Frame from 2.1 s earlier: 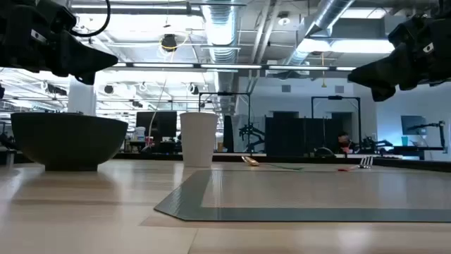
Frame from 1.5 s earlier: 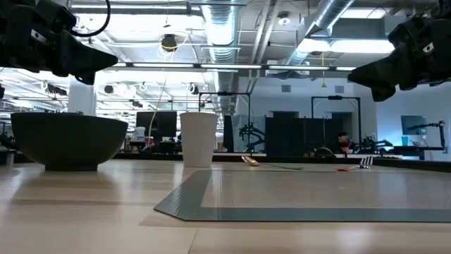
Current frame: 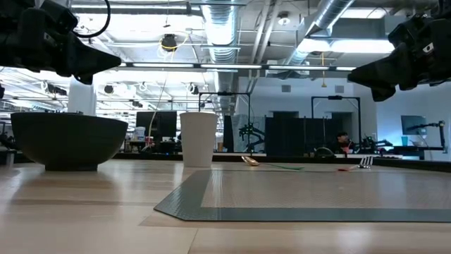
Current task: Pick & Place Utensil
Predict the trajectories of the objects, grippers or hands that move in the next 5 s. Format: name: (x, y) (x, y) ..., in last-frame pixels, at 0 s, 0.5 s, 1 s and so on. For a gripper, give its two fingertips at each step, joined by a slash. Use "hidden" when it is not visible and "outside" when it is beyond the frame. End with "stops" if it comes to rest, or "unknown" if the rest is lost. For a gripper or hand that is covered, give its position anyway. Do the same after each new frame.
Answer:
black bowl: (69, 140) (69, 140) (69, 140) (69, 140) (69, 140) (69, 140) (69, 140) (69, 140) (69, 140) (76, 137) (108, 121)
robot's left gripper: (121, 63)/(121, 63) (121, 63)/(121, 62) (121, 62)/(121, 62) (121, 60)/(121, 60) (120, 28)/(119, 27) (125, 22)/(124, 17) (153, 17)/(151, 9) (87, 102)/(83, 96) (91, 92)/(90, 87) (75, 120)/(73, 118) (77, 118)/(76, 116)
robot's right gripper: (352, 72)/(349, 75) (352, 72)/(349, 75) (352, 72)/(349, 75) (352, 72)/(349, 75) (351, 60)/(348, 64) (354, 9)/(349, 17) outside/(345, 14) (351, 10)/(344, 23) stops

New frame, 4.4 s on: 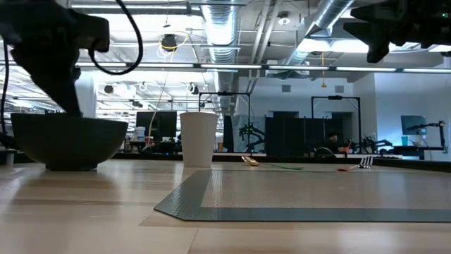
black bowl: (70, 140) (102, 124) (134, 108) (238, 65) (350, 93) (361, 124) (366, 137) stops
robot's left gripper: (78, 118)/(76, 115) (77, 118)/(76, 116) (109, 93)/(109, 93) (228, 9)/(228, 9) (340, 31)/(340, 31) (348, 78)/(351, 72) outside (236, 33)/(240, 29) (219, 83)/(223, 82) stops
robot's right gripper: (351, 10)/(344, 22) (351, 10)/(344, 22) (351, 10)/(344, 21) (352, 3)/(346, 15) outside/(348, 6) outside outside/(350, 0) outside/(349, 4) (347, 8)/(339, 21) (340, 121)/(344, 125) (354, 146)/(363, 149)

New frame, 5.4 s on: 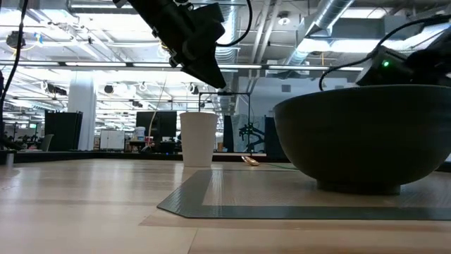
black bowl: (366, 137) (366, 137) (366, 137) (366, 137) (366, 137) (366, 137) (366, 137) (364, 136) (357, 137) stops
robot's left gripper: (219, 86)/(223, 86) (219, 86)/(223, 86) (219, 86)/(223, 86) (219, 86)/(223, 86) (219, 86)/(223, 86) (211, 100)/(215, 101) (225, 91)/(228, 89) (235, 81)/(238, 77) (266, 52)/(264, 42) (282, 106)/(282, 102) (282, 79)/(282, 78)
robot's right gripper: (353, 157)/(361, 159) (348, 164)/(354, 165) (336, 163)/(338, 164) (338, 169)/(343, 168) (333, 165)/(334, 164) (316, 95)/(316, 95) (388, 79)/(388, 79) (388, 130)/(387, 130) (379, 134)/(379, 135) (379, 135)/(375, 141) (361, 71)/(356, 84)

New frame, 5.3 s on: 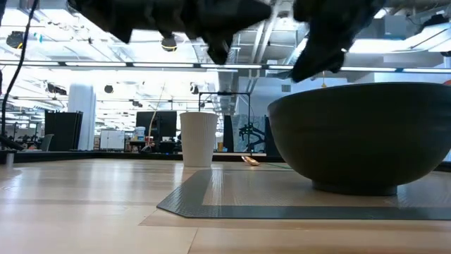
gold spoon with green handle: (271, 164) (271, 164) (267, 164) (271, 147) (324, 163) (355, 174) stops
robot's left gripper: (269, 12)/(268, 9) (226, 12)/(225, 8) (218, 24)/(217, 20) stops
robot's right gripper: (291, 75)/(292, 79) (276, 153)/(279, 153) (267, 162)/(270, 162) (279, 155)/(279, 155) (330, 66)/(330, 66) (346, 81)/(345, 82) (364, 111)/(362, 112) (422, 101)/(418, 103) outside (423, 187)/(410, 180) (420, 196)/(413, 192)

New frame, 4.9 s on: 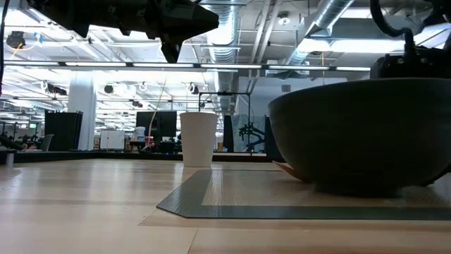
black bowl: (366, 135) (364, 135) (364, 135) (363, 135) (363, 135) (358, 133) (342, 131) (324, 131) (318, 131) stops
gold spoon with green handle: (353, 176) (354, 175) (354, 175) (357, 176) (359, 176) (356, 176) (347, 176) (342, 175) (350, 169) (380, 149) (386, 94)
robot's right gripper: (419, 190)/(408, 185) (441, 169)/(441, 169) (450, 180)/(441, 179) (430, 196)/(413, 188) (432, 197)/(427, 194) (429, 191)/(428, 190) (373, 178)/(366, 176) (358, 195)/(352, 190) (366, 189)/(364, 188) (423, 162)/(423, 162) (418, 88)/(418, 88)

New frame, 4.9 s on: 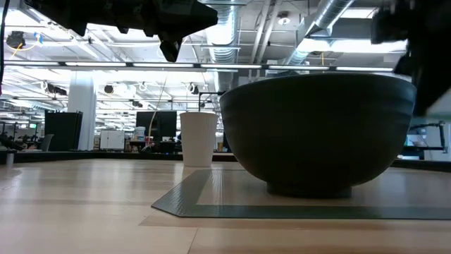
gold spoon with green handle: (388, 109) (381, 31) (372, 51) (359, 27) (368, 73) hidden hidden hidden hidden hidden hidden
robot's left gripper: (217, 20)/(217, 16) (213, 15)/(211, 10) (249, 42)/(249, 42) (260, 51)/(260, 50) (248, 76)/(248, 75) (244, 93)/(244, 92) (244, 98)/(244, 97) (245, 94)/(245, 93) outside outside outside
robot's right gripper: (419, 112)/(419, 112) (418, 35)/(418, 35) (397, 58)/(397, 58) (391, 40)/(391, 40) (398, 74)/(398, 74) (395, 93)/(395, 93) (373, 80)/(367, 84) (365, 79)/(358, 83) (393, 25)/(387, 29) outside outside

